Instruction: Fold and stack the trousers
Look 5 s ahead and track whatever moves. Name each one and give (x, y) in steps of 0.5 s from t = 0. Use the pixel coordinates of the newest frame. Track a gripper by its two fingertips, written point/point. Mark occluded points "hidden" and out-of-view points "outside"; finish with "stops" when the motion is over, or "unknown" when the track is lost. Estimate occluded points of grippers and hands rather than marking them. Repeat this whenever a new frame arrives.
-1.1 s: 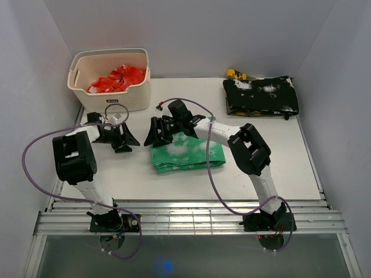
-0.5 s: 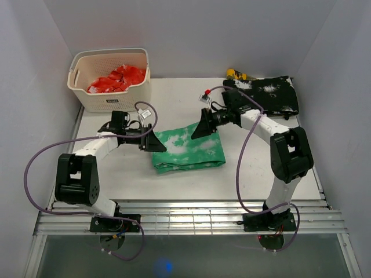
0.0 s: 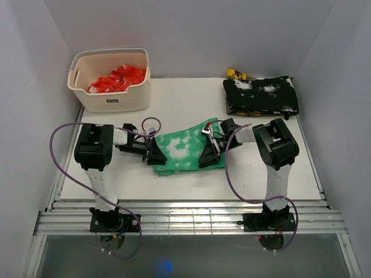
green tie-dye trousers: (190, 149) (190, 149) (189, 143) (189, 140) (188, 138) (188, 136) (189, 129) (219, 90) (254, 83) (262, 90) (262, 83)
robot's left gripper: (165, 163)/(167, 159) (160, 140)/(163, 139) (163, 140)/(166, 137) (147, 133)/(155, 130) (151, 162)/(159, 154) (160, 150)/(161, 149) (163, 142)/(163, 142) (194, 101)/(195, 101) (234, 96)/(235, 97) (236, 101)/(237, 102) (237, 95)/(238, 96)
robot's right gripper: (198, 163)/(199, 168) (198, 138)/(201, 137) (199, 133)/(204, 136) (215, 122)/(224, 124) (216, 148)/(225, 155) (213, 145)/(217, 149) (215, 130)/(216, 130) (250, 91)/(251, 91) (290, 86)/(291, 87) (289, 101)/(290, 101) (290, 94)/(291, 94)

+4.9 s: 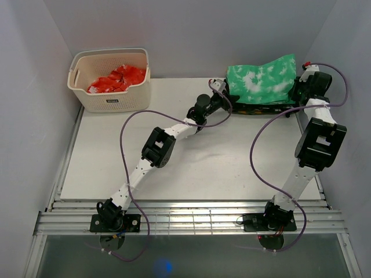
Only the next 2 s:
robot's left gripper: (237, 95)/(238, 96) (229, 95)/(239, 102) (180, 79)/(194, 83) (145, 123)/(160, 125) (140, 149)/(155, 152)
robot's right gripper: (292, 93)/(293, 93) (288, 99)/(289, 99) (293, 92)/(311, 94) (268, 103)/(282, 99) (242, 166)/(254, 158)

